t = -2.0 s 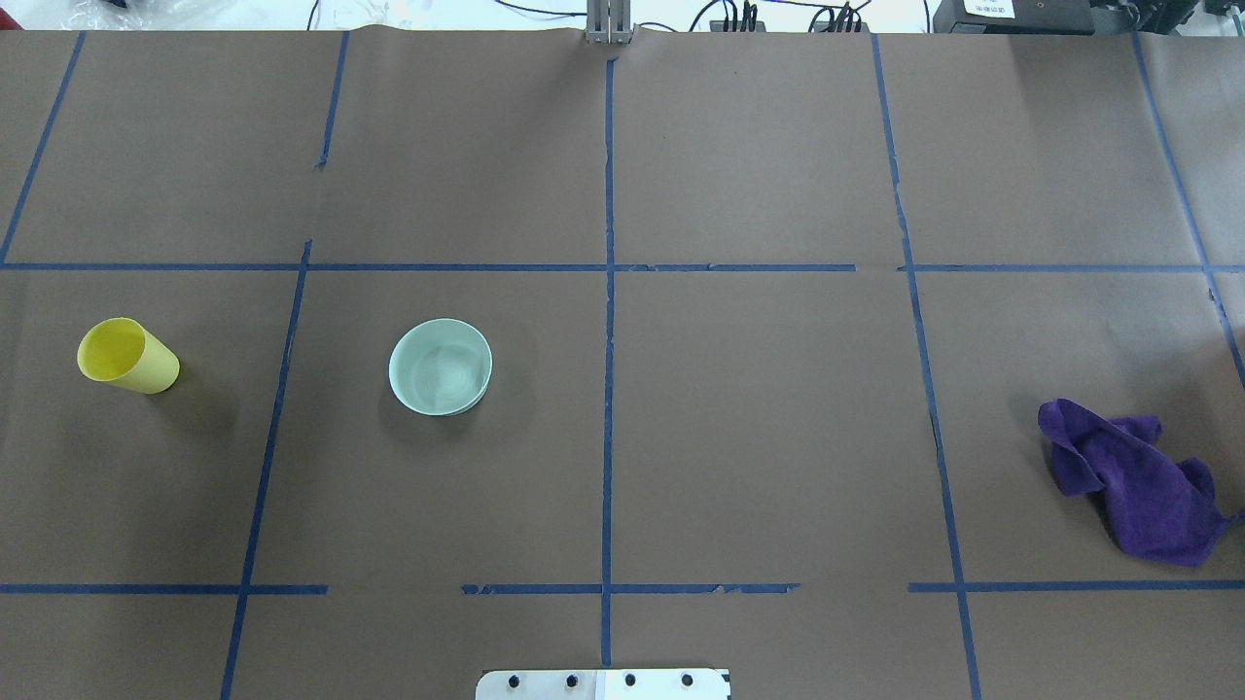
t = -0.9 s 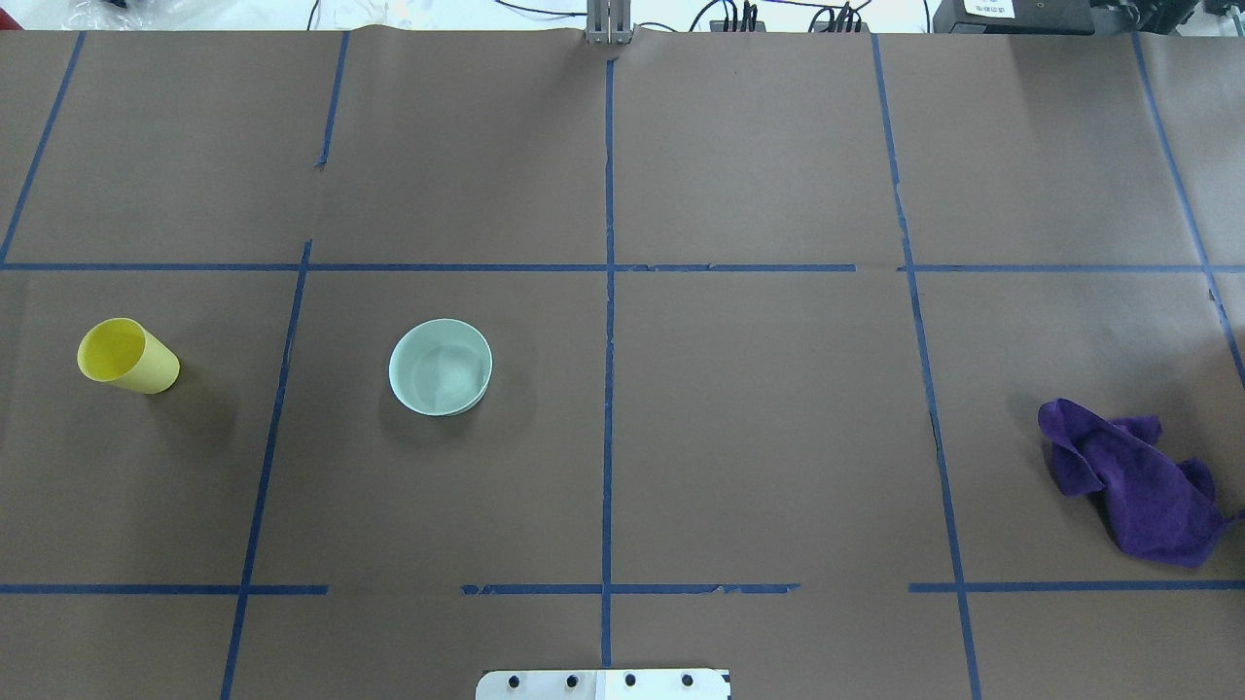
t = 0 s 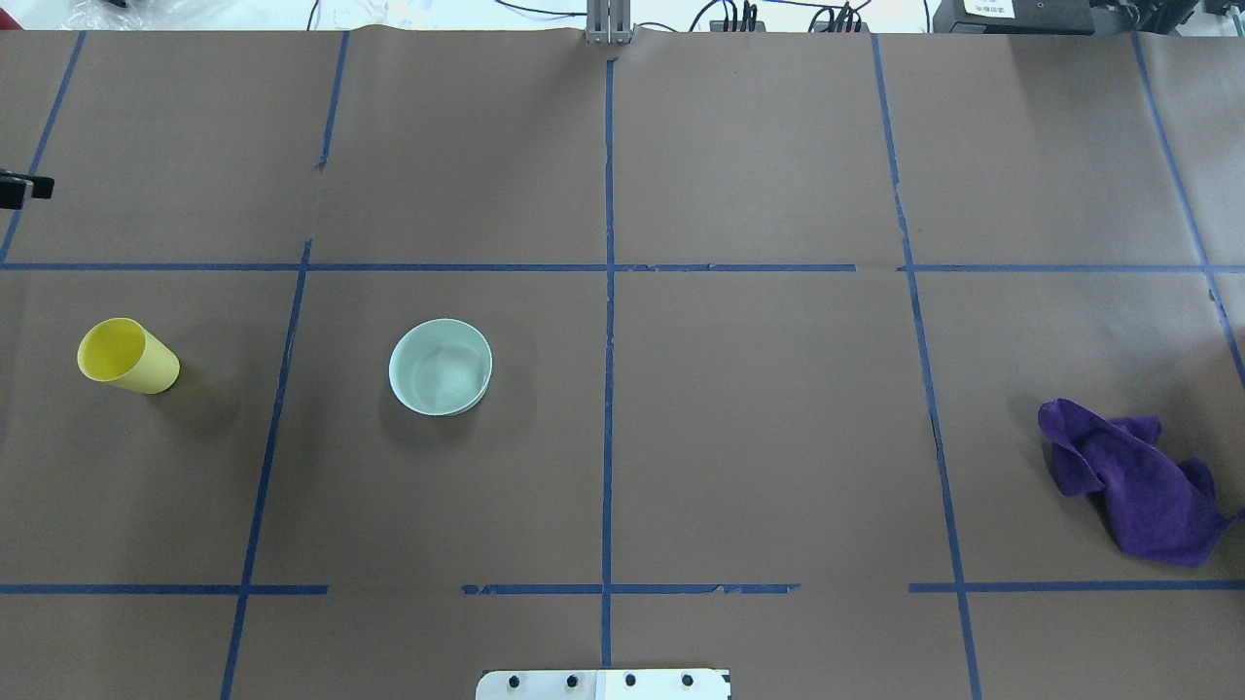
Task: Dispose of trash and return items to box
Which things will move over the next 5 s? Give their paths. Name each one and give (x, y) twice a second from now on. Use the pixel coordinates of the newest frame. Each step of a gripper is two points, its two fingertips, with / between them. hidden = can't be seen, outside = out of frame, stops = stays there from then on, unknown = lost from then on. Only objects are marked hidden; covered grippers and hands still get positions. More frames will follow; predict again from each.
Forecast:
left gripper: (53, 181)/(49, 196) (71, 237)/(67, 251) (89, 293)/(86, 306) (101, 334)/(99, 346) (99, 338)/(97, 350) outside outside outside outside outside outside

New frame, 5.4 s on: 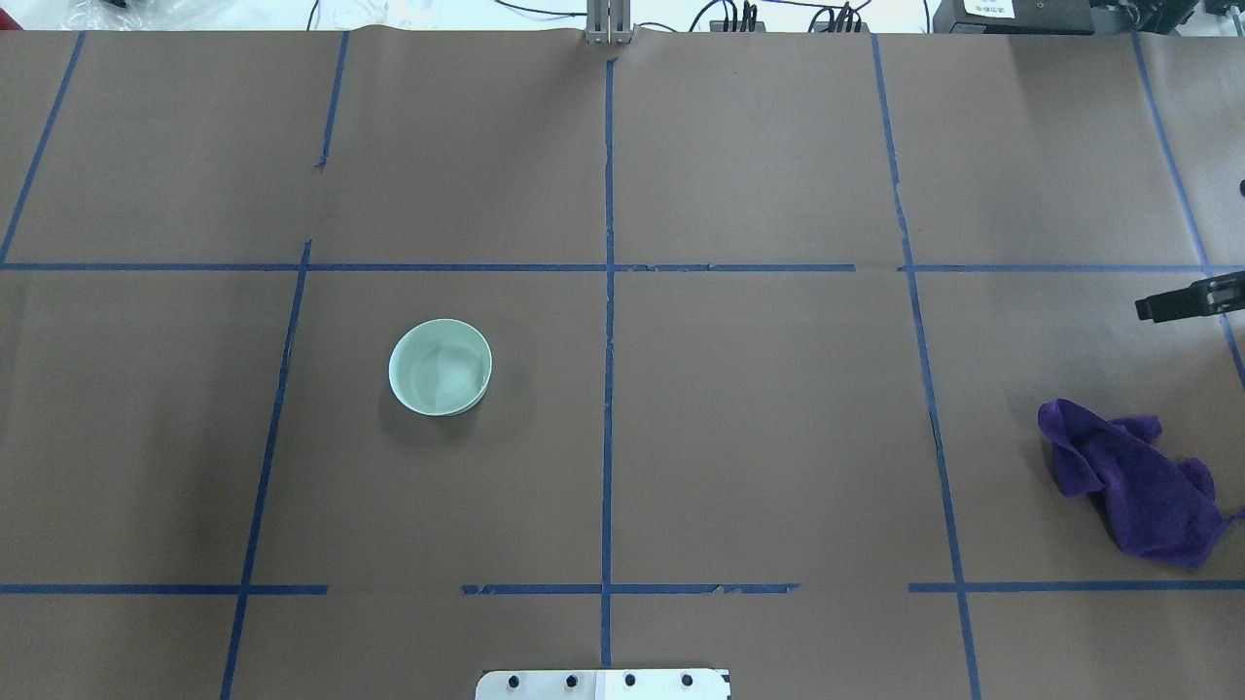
purple cloth: (1138, 482) (1138, 482) (1138, 483) (1145, 468) (1176, 408) hidden hidden hidden hidden hidden hidden
left gripper: outside outside outside outside outside outside outside outside outside (238, 247)/(235, 262) (370, 309)/(370, 324)
right gripper: (1136, 303)/(1140, 319) (1069, 393)/(1082, 416) (1077, 434)/(1091, 458) (1084, 434)/(1091, 449) outside outside outside outside outside outside outside

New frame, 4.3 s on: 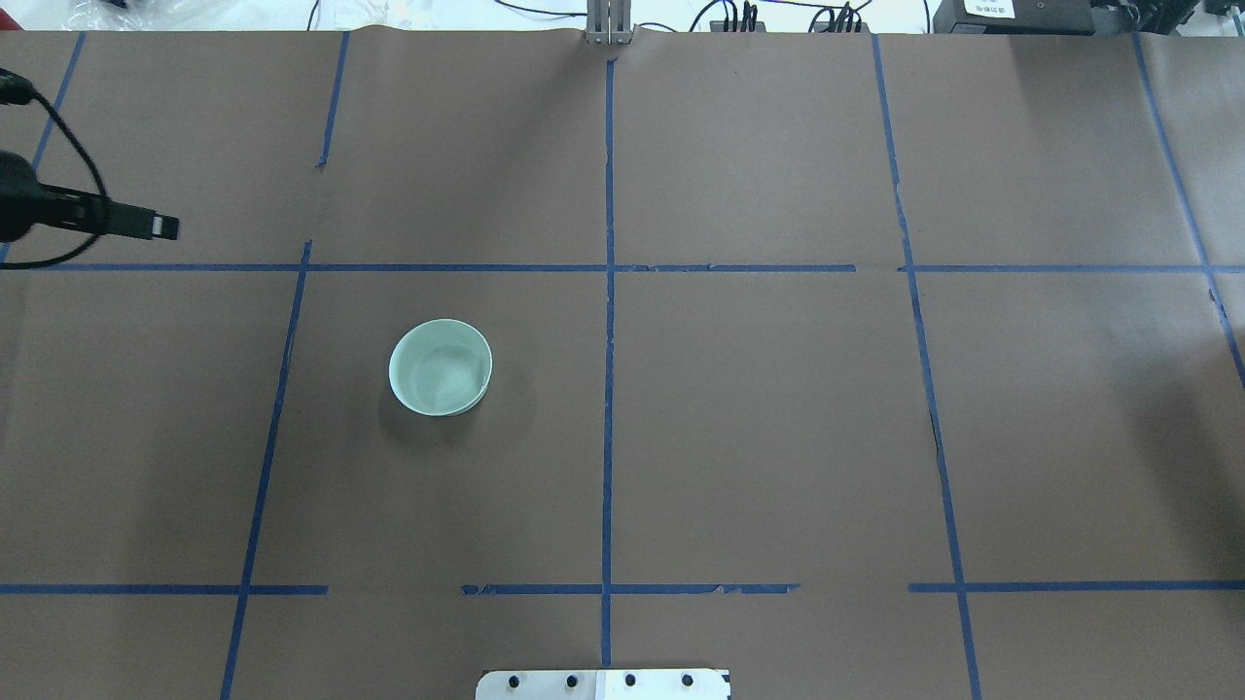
pale green bowl: (440, 367) (440, 367) (440, 367) (436, 366) (312, 309) (188, 252) hidden hidden hidden hidden hidden
left gripper: (179, 222)/(175, 237) (347, 294)/(346, 309) (396, 331)/(395, 346) (430, 362)/(428, 377) (291, 296)/(286, 312) (152, 231)/(145, 246) outside outside outside outside outside

